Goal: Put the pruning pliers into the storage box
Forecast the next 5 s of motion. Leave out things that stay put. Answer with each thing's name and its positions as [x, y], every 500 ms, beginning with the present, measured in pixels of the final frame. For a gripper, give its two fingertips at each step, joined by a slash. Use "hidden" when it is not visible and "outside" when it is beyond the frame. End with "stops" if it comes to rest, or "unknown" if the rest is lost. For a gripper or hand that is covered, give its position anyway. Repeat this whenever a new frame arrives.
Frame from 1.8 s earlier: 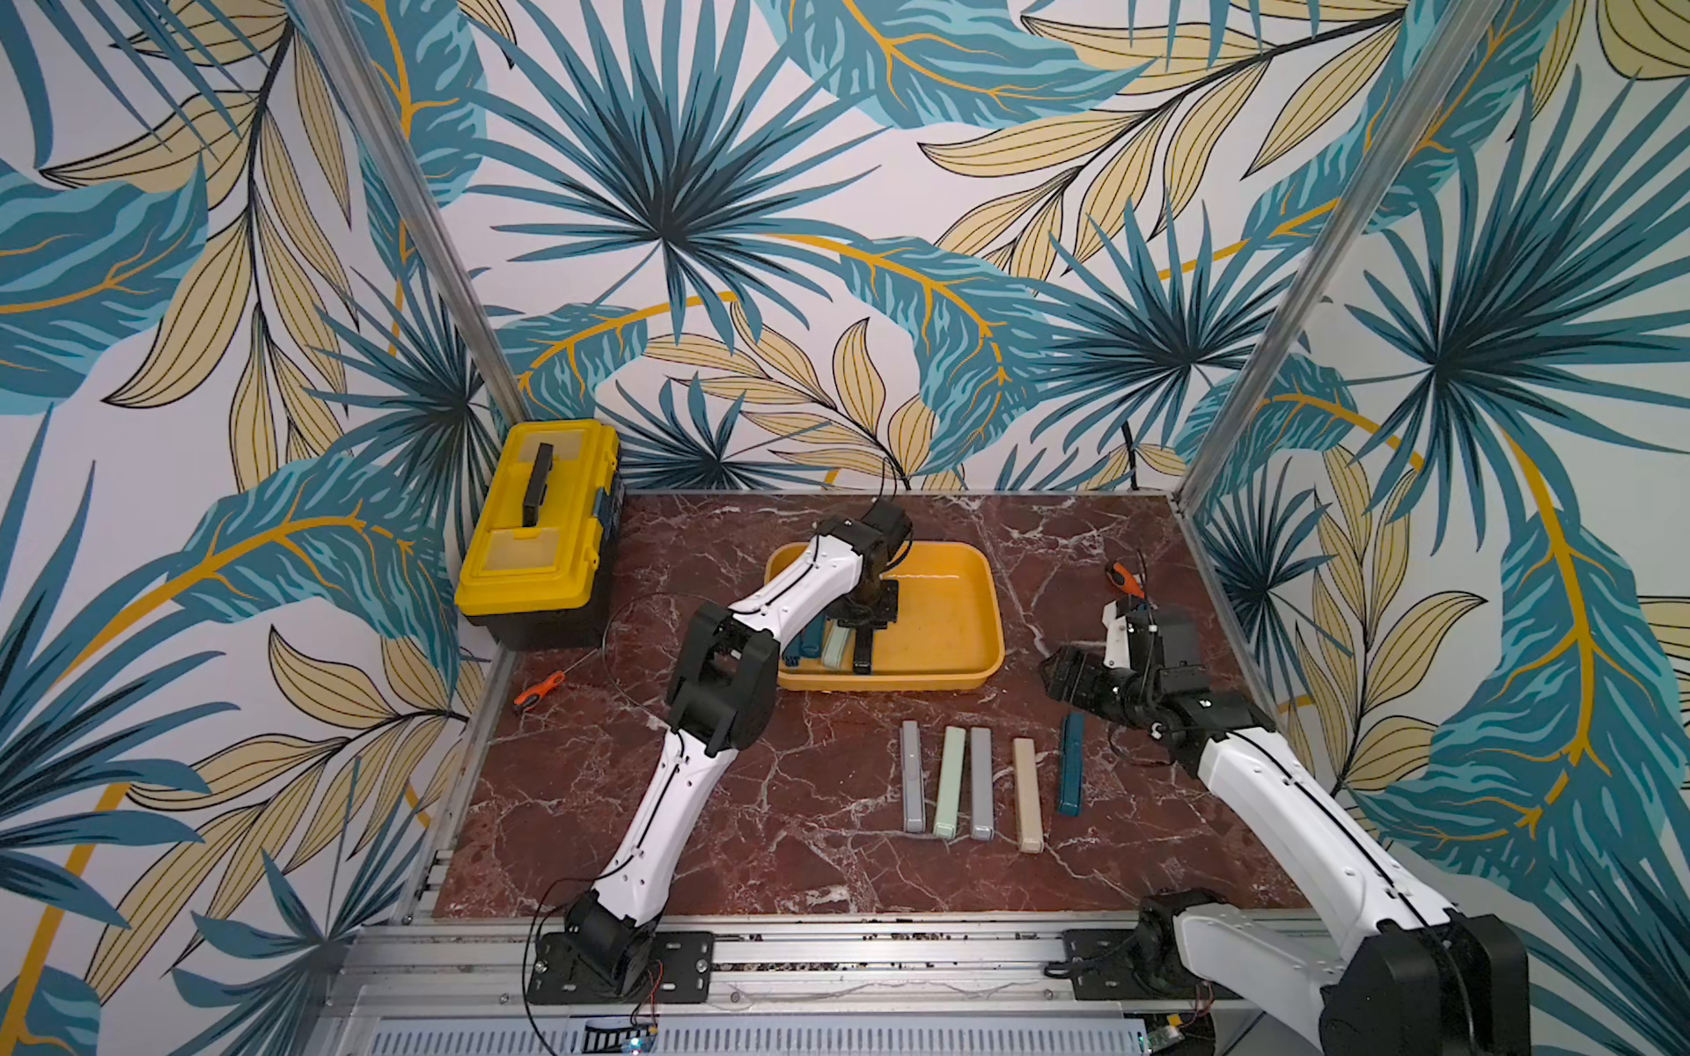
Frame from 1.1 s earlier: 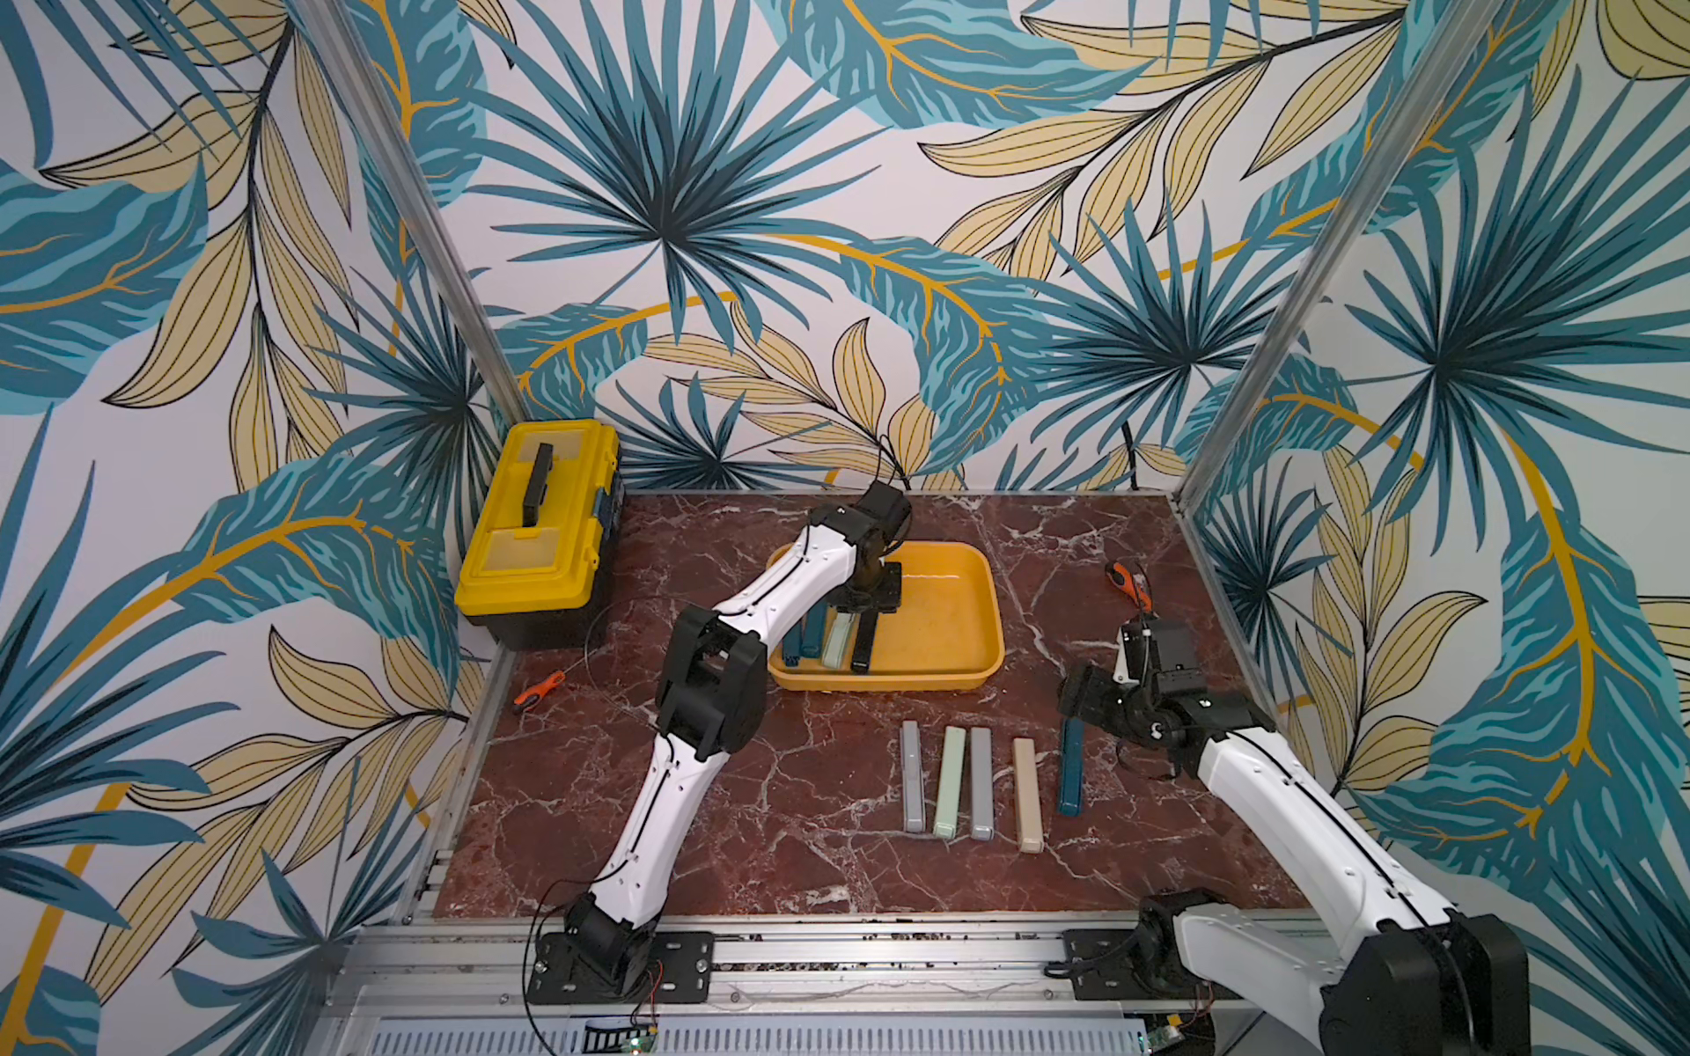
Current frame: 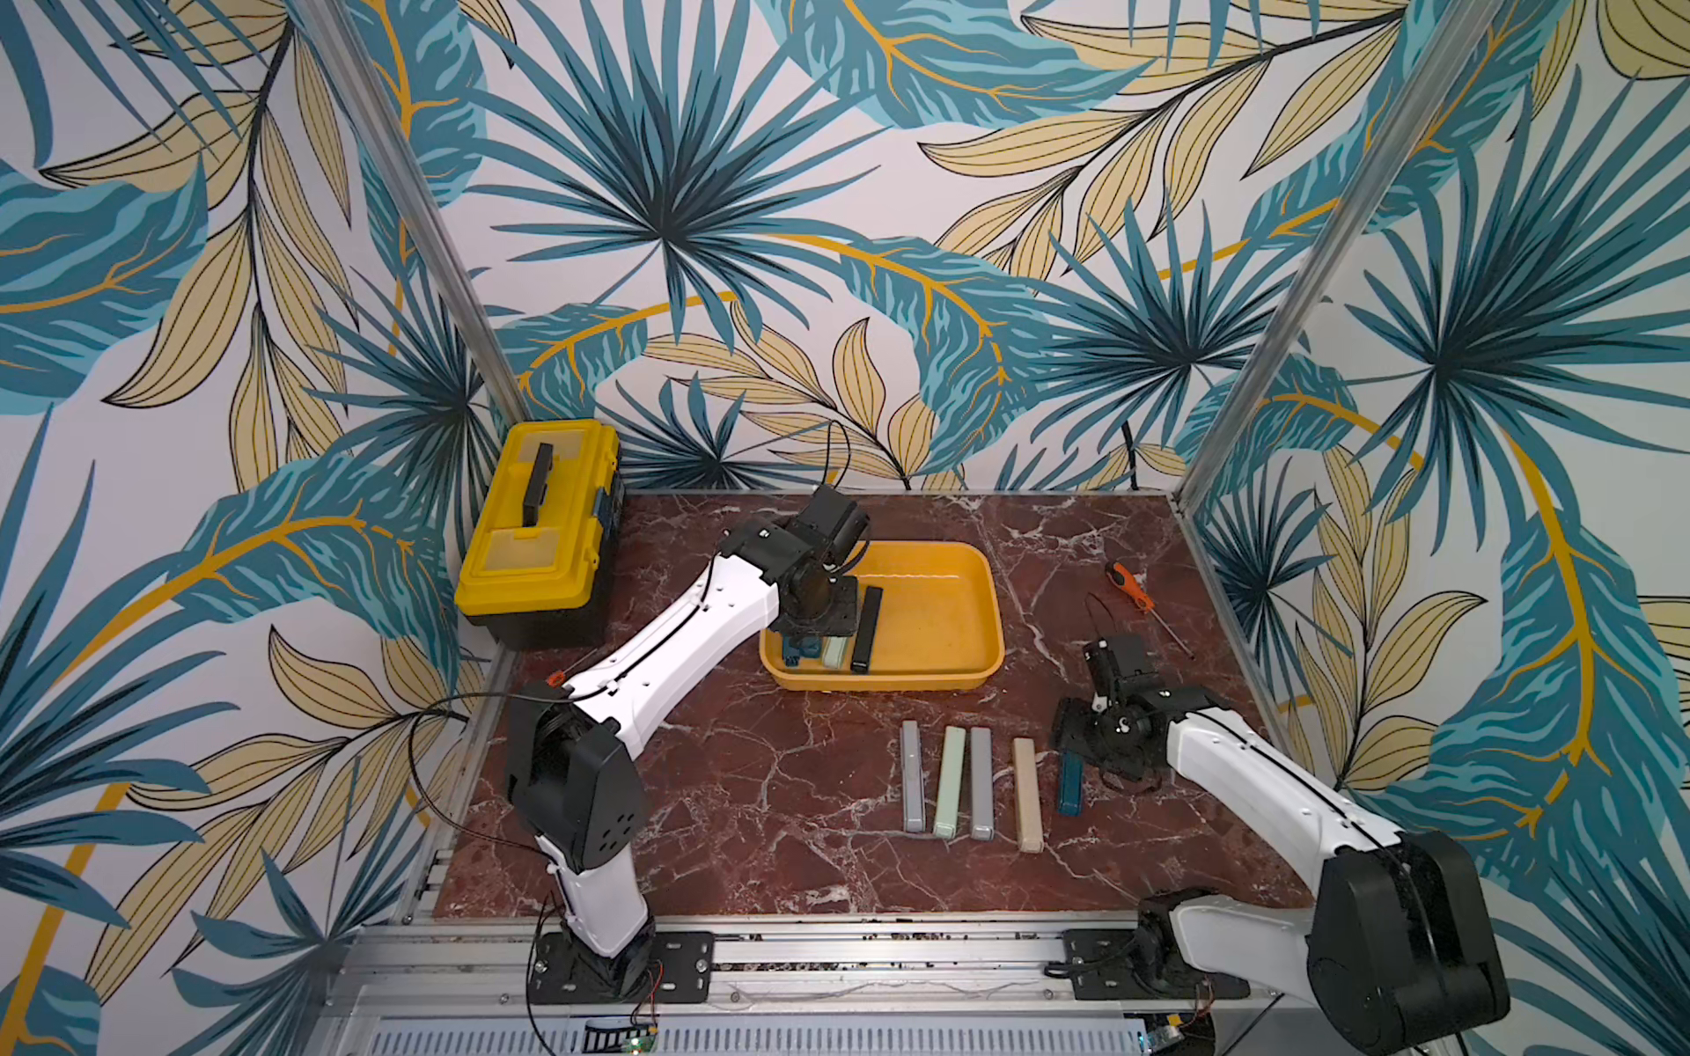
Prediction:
dark teal bar-shaped pliers: [1069, 763] [1069, 763] [1066, 761] [1077, 748] [1078, 662] [1005, 626] [945, 606] [913, 608] [893, 615] stops
left gripper: [805, 634]/[848, 636] [800, 646]/[840, 649] [792, 650]/[833, 651] [785, 654]/[825, 654] [772, 657]/[812, 657] [760, 678]/[798, 677] [751, 693]/[788, 690] [748, 696]/[785, 693] stops
right gripper: [1054, 742]/[1088, 755] [1048, 747]/[1088, 759] [1050, 746]/[1082, 755] [1062, 730]/[1093, 736] [1064, 646]/[1093, 651] [992, 612]/[1019, 615] [932, 594]/[958, 596] [899, 598]/[926, 598] [880, 608]/[906, 608] [874, 611]/[900, 611] [877, 601]/[909, 601]

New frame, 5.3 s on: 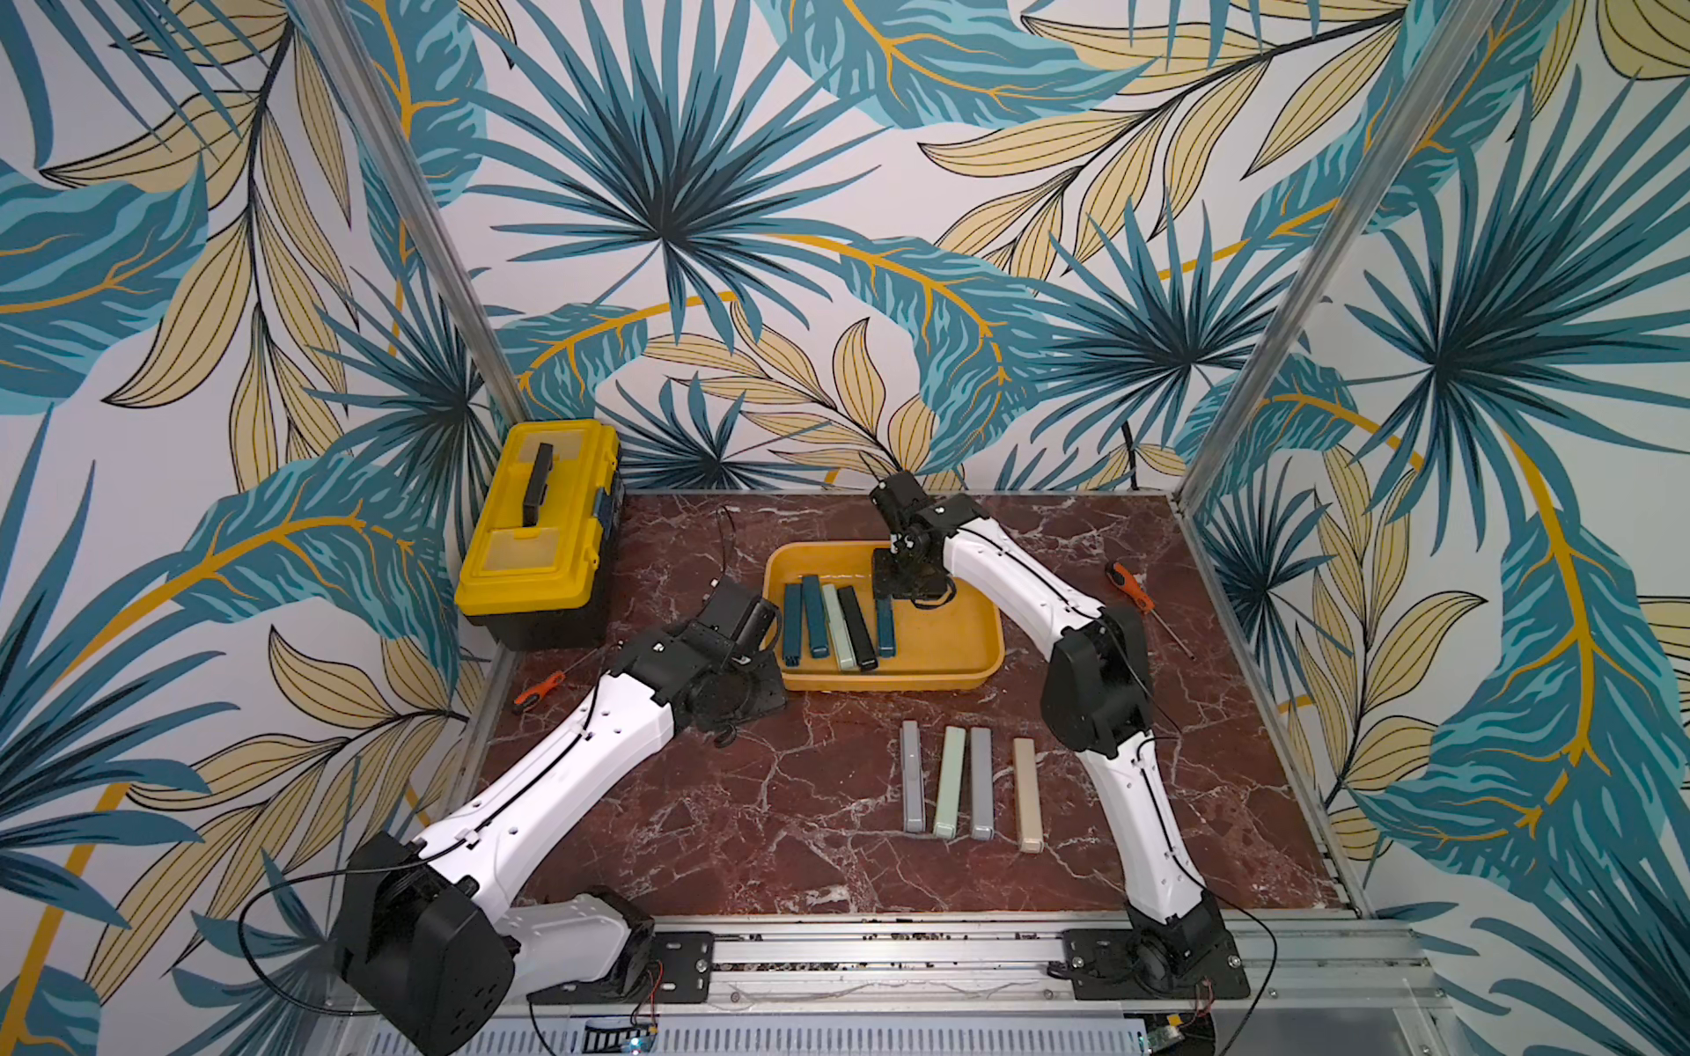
beige bar-shaped pliers: [1024, 795] [1024, 795] [1024, 795] [1024, 795] [1024, 794] [1022, 770] [997, 678] [941, 611] [921, 609] [907, 615] [900, 615]
right gripper: [882, 594]/[919, 594] [964, 640]/[1005, 643] [1007, 731]/[1050, 734] [1004, 789]/[1048, 791] [1005, 796]/[1045, 796] [1008, 773]/[1038, 773] [981, 680]/[1013, 680] [925, 614]/[956, 614] [906, 611]/[934, 611] [894, 618]/[920, 618] [887, 621]/[914, 621]

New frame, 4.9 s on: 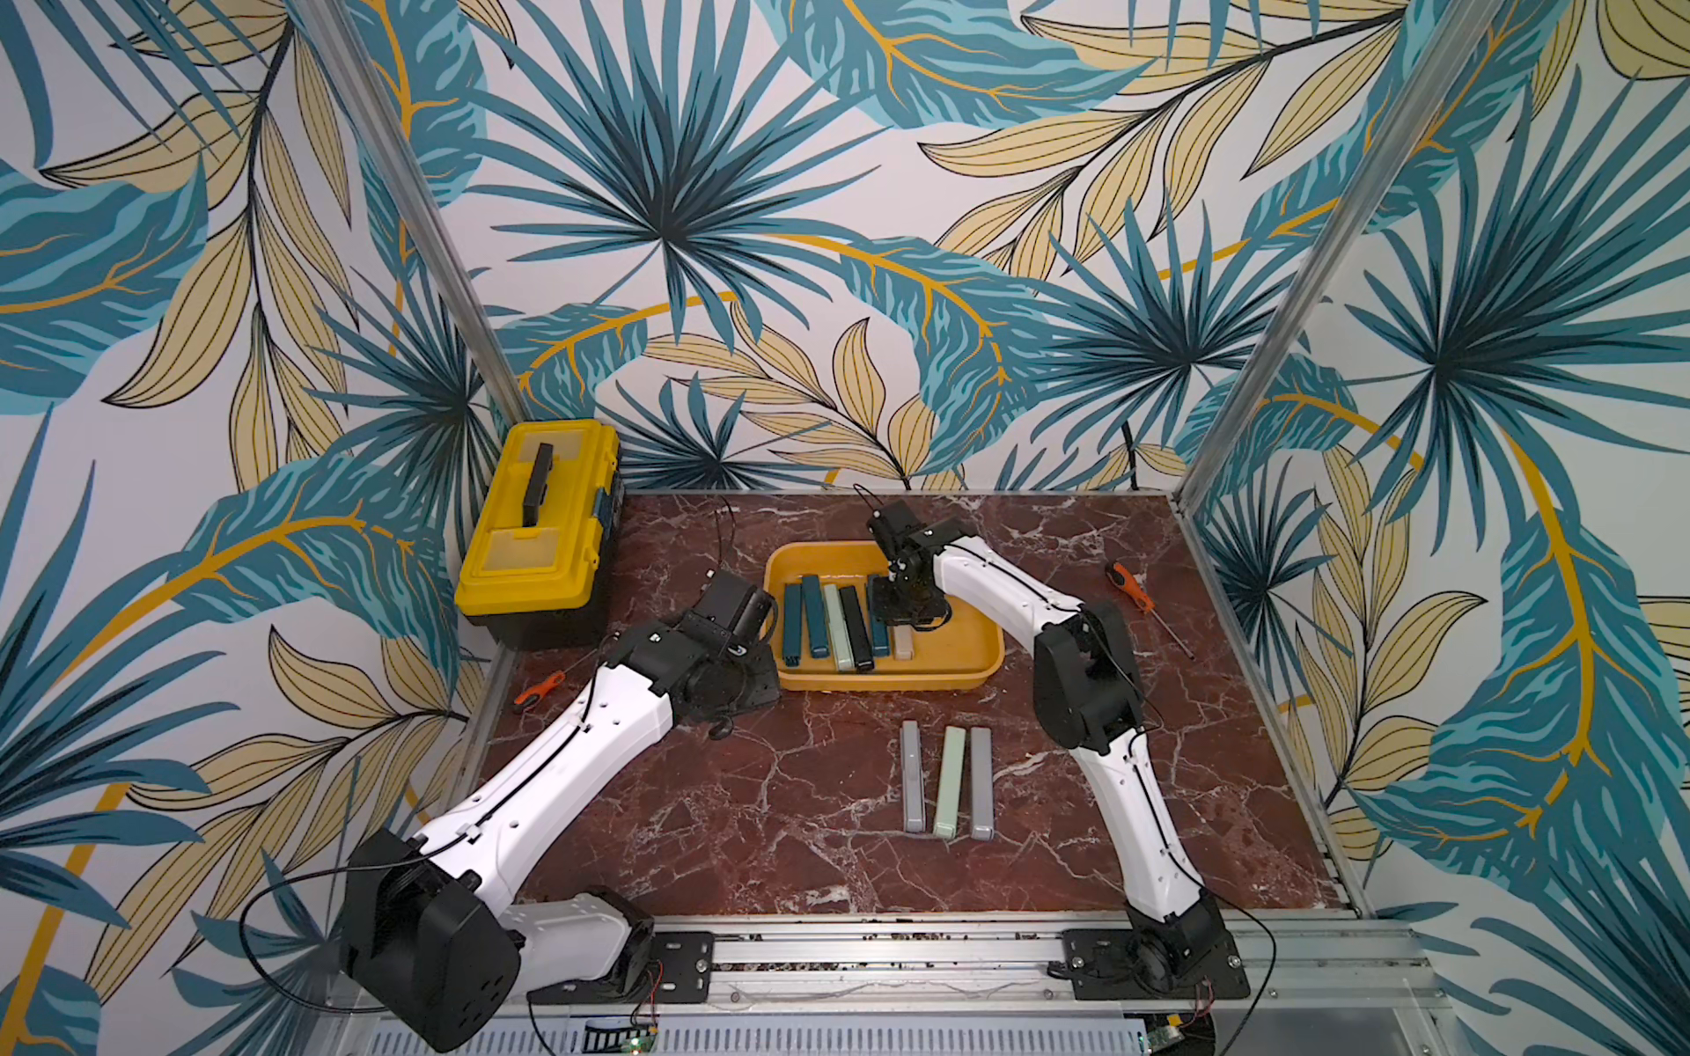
grey bar-shaped pliers: [980, 781] [980, 781] [980, 781] [980, 781] [980, 781] [980, 781] [980, 781] [980, 781] [980, 781] [980, 729] [961, 627]
right gripper: [887, 620]/[914, 620] [887, 623]/[916, 623] [894, 600]/[930, 600] [951, 647]/[990, 647] [990, 739]/[1031, 740] [971, 796]/[1013, 798] [959, 800]/[1001, 803] [959, 792]/[999, 795] [965, 789]/[996, 790] [964, 734]/[996, 734] [946, 630]/[975, 630]

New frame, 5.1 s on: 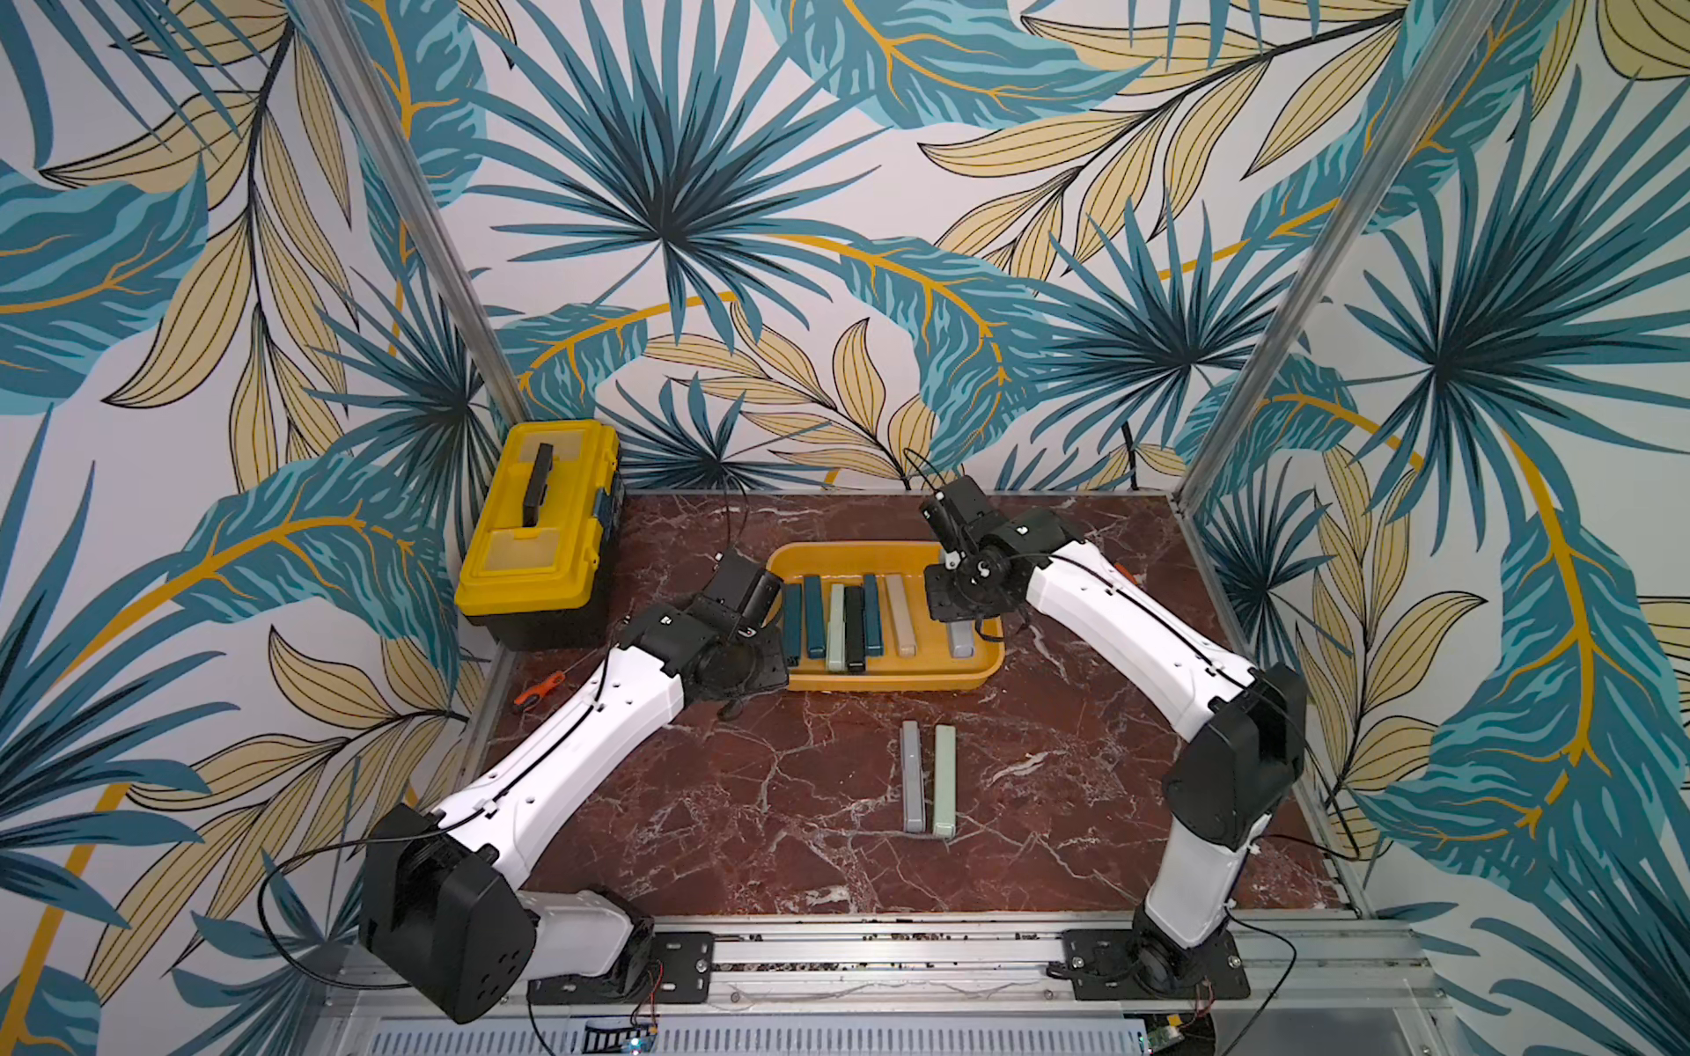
grey bar-shaped pliers: [959, 612] [934, 603] [927, 609] stops
right gripper: [943, 615]/[972, 615] [920, 605]/[947, 603] [912, 612]/[940, 609] [905, 620]/[933, 620] [907, 613]/[941, 613] [934, 604]/[973, 604] [966, 702]/[1006, 703] [939, 776]/[981, 779] [925, 777]/[966, 779] [929, 780]/[962, 781] [933, 768]/[962, 768]

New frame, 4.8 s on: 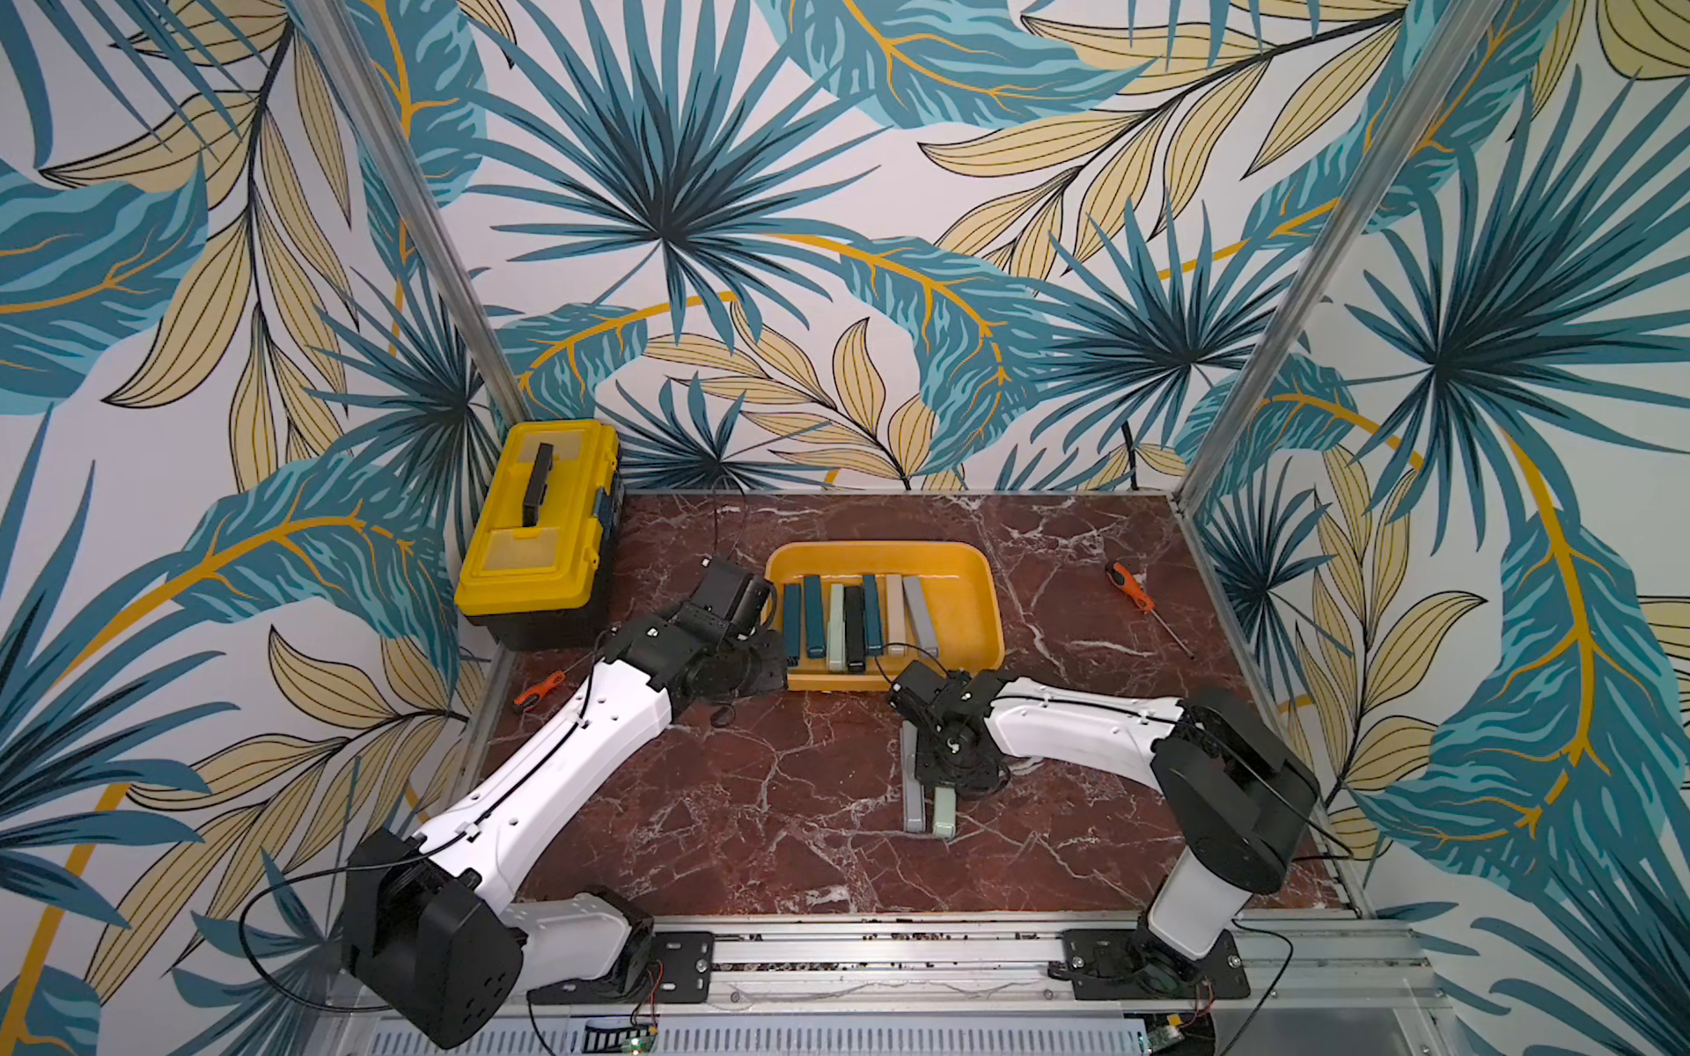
pale green bar-shaped pliers: [945, 781] [949, 748] [957, 687] [953, 625] [947, 597] [947, 608] [936, 612] stops
right gripper: [932, 781]/[961, 781] [934, 747]/[964, 747] [941, 685]/[973, 685] [937, 623]/[967, 621] [932, 593]/[960, 590] [933, 605]/[960, 603] [923, 609]/[950, 607] [919, 605]/[951, 605] [939, 590]/[976, 590] [947, 624]/[989, 624] [930, 735]/[972, 735]

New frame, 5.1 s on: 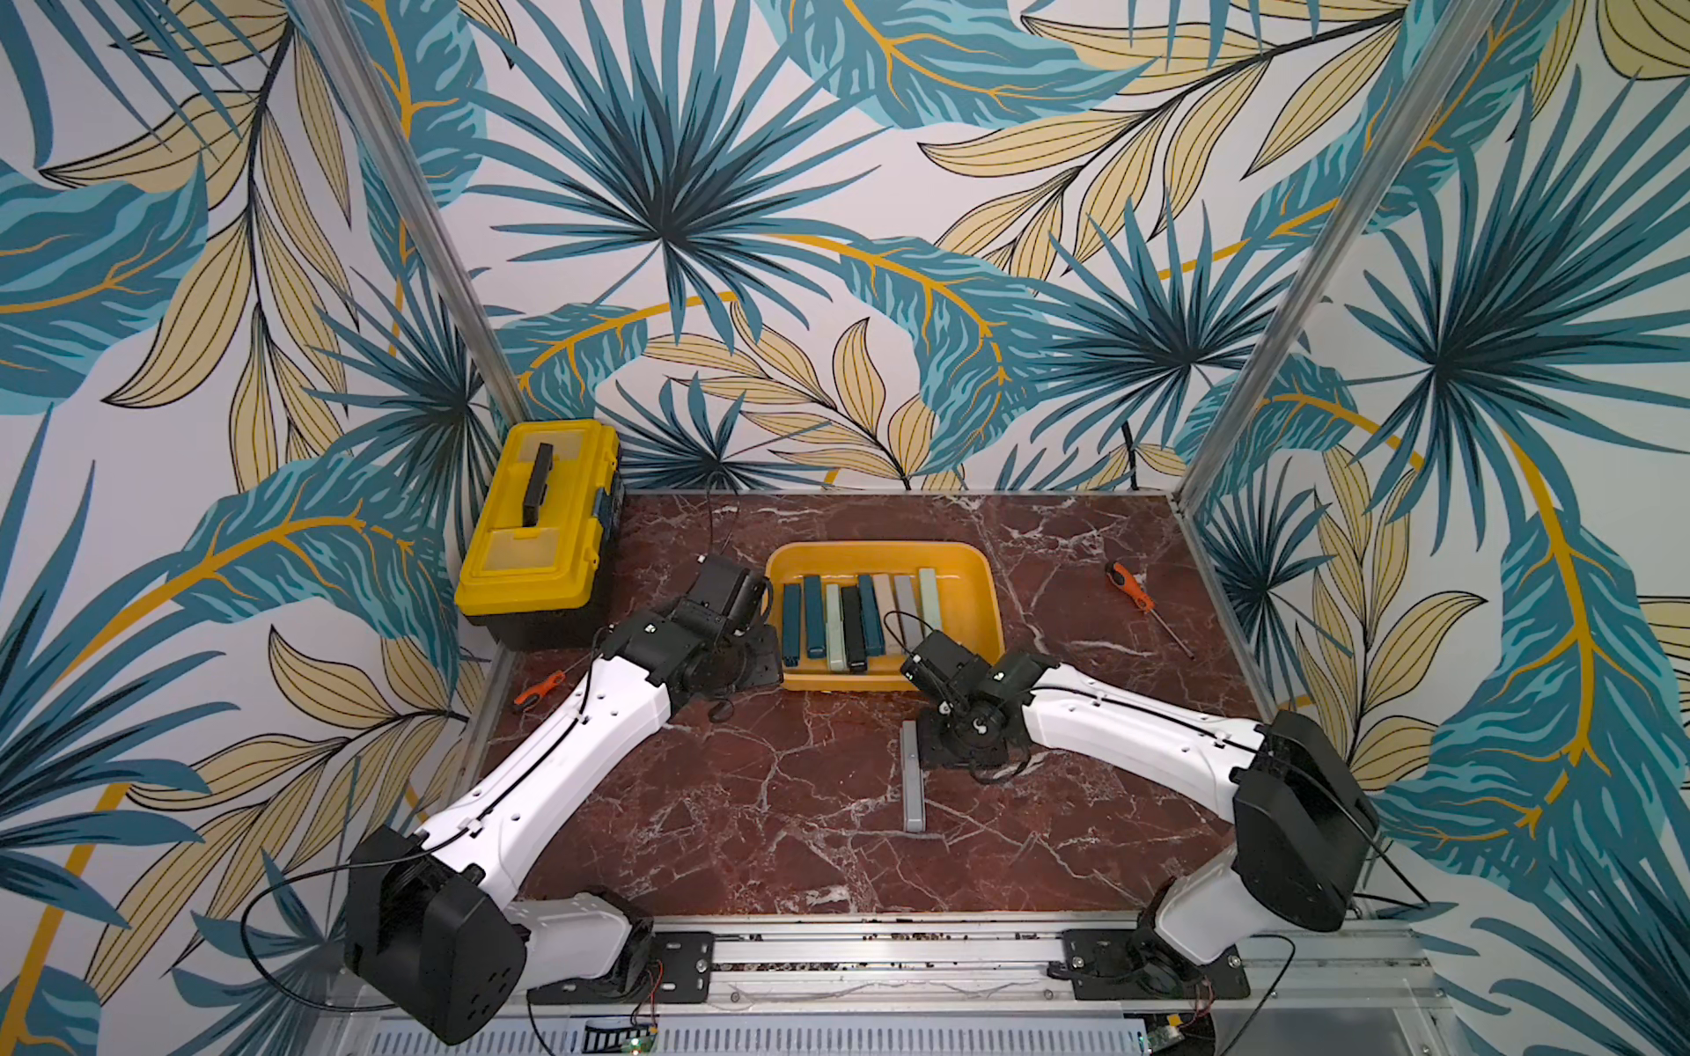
grey bar-shaped pliers: [911, 776] [911, 776] [912, 776] [915, 755] [926, 664] [949, 610] stops
left gripper: [734, 684]/[774, 681] [731, 686]/[771, 684] [731, 686]/[768, 684] [732, 686]/[769, 684] [737, 682]/[775, 680] [744, 673]/[784, 671] [750, 666]/[790, 665] [753, 663]/[792, 663] [751, 661]/[791, 661] [748, 655]/[787, 655] [742, 642]/[782, 642]
right gripper: [924, 766]/[967, 766] [895, 774]/[937, 776] [896, 778]/[932, 778] [899, 756]/[931, 756] [911, 668]/[942, 668] [935, 612]/[964, 612] [937, 612]/[966, 610] [936, 616]/[965, 613] [939, 603]/[973, 602] [971, 600]/[1010, 601] [1040, 628]/[1080, 631]

